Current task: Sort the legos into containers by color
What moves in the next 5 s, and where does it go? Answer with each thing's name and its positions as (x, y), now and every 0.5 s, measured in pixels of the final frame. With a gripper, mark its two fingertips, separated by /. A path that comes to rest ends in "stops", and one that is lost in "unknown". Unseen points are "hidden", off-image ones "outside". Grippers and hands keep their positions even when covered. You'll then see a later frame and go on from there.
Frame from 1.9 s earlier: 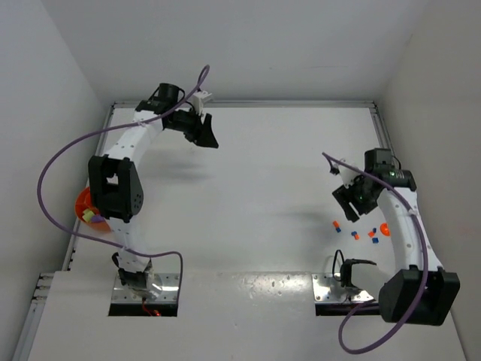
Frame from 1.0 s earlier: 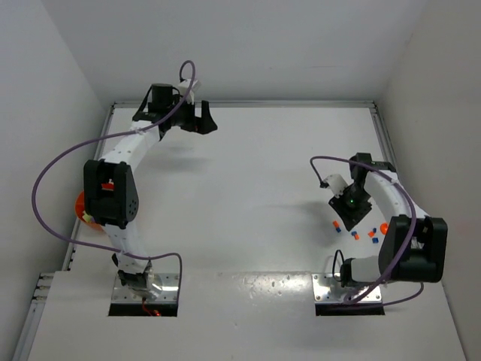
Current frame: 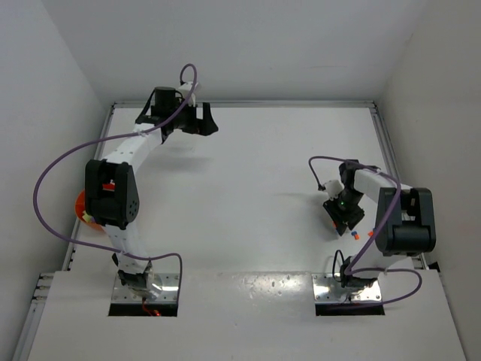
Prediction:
robot's left gripper: (199, 124)/(218, 128) (199, 124)/(218, 129) (198, 124)/(217, 129) (197, 126)/(216, 132) (192, 129)/(208, 133) (198, 136)/(207, 137) (224, 143)/(228, 141) (231, 141)/(234, 142) (234, 152)/(237, 153) stops
robot's right gripper: (340, 234)/(349, 229) (337, 234)/(343, 230) (338, 232)/(341, 230) (333, 223)/(335, 222) (297, 185)/(299, 184) (262, 160)/(263, 159) (245, 152)/(246, 151) (238, 154)/(239, 152) stops

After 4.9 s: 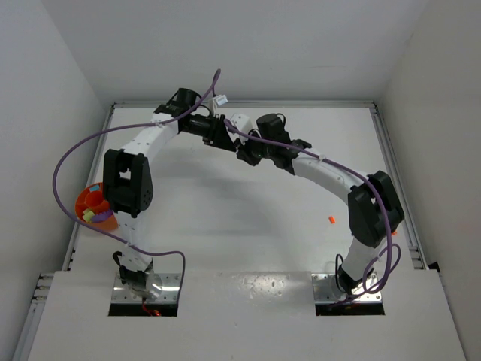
robot's left gripper: (233, 149)/(237, 149) (233, 147)/(236, 148) (230, 155)/(233, 156) (221, 151)/(225, 150) (217, 151)/(218, 146) (220, 154)/(220, 148) (224, 156)/(224, 150) (228, 160)/(228, 155) stops
robot's right gripper: (238, 155)/(239, 154) (234, 154)/(236, 152) (234, 150)/(235, 149) (239, 158)/(240, 157) (236, 159)/(237, 157) (228, 161)/(229, 158) stops

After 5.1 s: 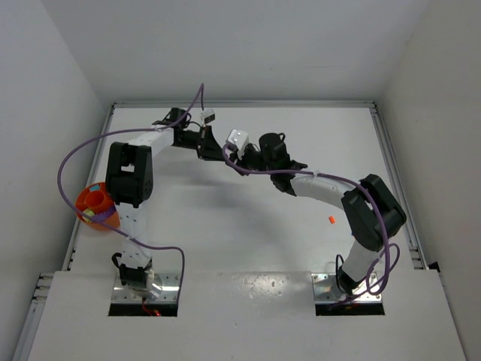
robot's left gripper: (228, 158)/(228, 157) (212, 149)/(213, 148) (148, 155)/(150, 155) (121, 169)/(124, 170) (111, 179)/(113, 181) (111, 188)/(113, 189) (107, 184)/(115, 189) (137, 130)/(145, 137) (183, 130)/(189, 137) (190, 128)/(196, 133) (188, 124)/(198, 132)
robot's right gripper: (226, 162)/(229, 155) (234, 174)/(242, 158) (244, 176)/(253, 161) (254, 175)/(263, 162) (259, 175)/(268, 162) (262, 176)/(272, 163) (264, 174)/(275, 161) (283, 162)/(296, 153) (329, 204)/(336, 194) (344, 234)/(350, 227) (358, 226)/(367, 224)

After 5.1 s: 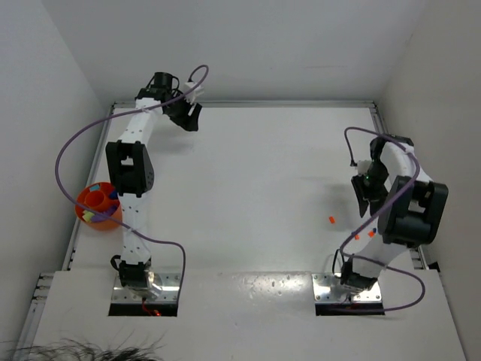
robot's left gripper: (188, 121)/(199, 129) (187, 117)/(202, 124) (182, 116)/(199, 123) (183, 112)/(200, 121) (183, 118)/(200, 127) (183, 120)/(200, 128) (181, 130)/(198, 138) (190, 134)/(206, 143) (221, 141)/(231, 150) (228, 137)/(236, 149) (234, 142)/(239, 154)
robot's right gripper: (362, 217)/(370, 216) (364, 223)/(372, 223) (372, 227)/(378, 227) (373, 230)/(379, 230) (373, 231)/(378, 231) (373, 232)/(376, 232) (364, 216)/(365, 216) (301, 156)/(301, 156) (248, 140)/(248, 141) (241, 142)/(241, 143) (237, 148)/(237, 149)

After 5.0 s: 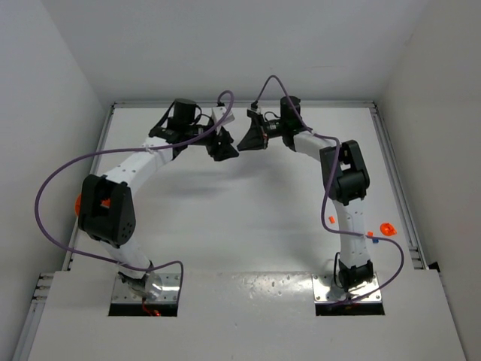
robot's left gripper: (234, 142)/(239, 154) (238, 144)/(242, 153) (240, 148)/(241, 152) (239, 148)/(240, 151) (204, 144)/(206, 147) (144, 160)/(147, 163) (114, 183)/(116, 185) (106, 190)/(109, 192) (108, 187)/(113, 191) (106, 168)/(117, 176) (173, 126)/(183, 139)
robot's right gripper: (237, 148)/(237, 149) (237, 150)/(237, 150) (236, 148)/(236, 149) (237, 148)/(237, 153) (243, 148)/(243, 153) (248, 152)/(248, 157) (253, 160)/(253, 167) (261, 163)/(261, 172) (264, 163)/(264, 172) (273, 164)/(276, 175) (311, 179)/(318, 177)

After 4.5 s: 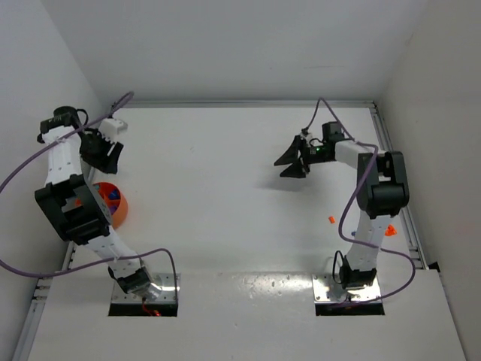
robot's left gripper: (106, 163)/(118, 171) (175, 126)/(184, 139) (196, 125)/(204, 136) (200, 123)/(208, 131) (201, 111)/(213, 119) (193, 116)/(207, 124) (185, 116)/(201, 125) (186, 116)/(202, 127) (190, 117)/(205, 128) stops
robot's right gripper: (274, 164)/(279, 174) (314, 185)/(321, 181) (351, 228)/(354, 222) (390, 224)/(391, 217) (386, 237)/(387, 230) (377, 245)/(378, 236) (374, 244)/(374, 235) (375, 241)/(375, 231) (373, 245)/(373, 234) (374, 245)/(373, 234) (375, 239)/(375, 237)

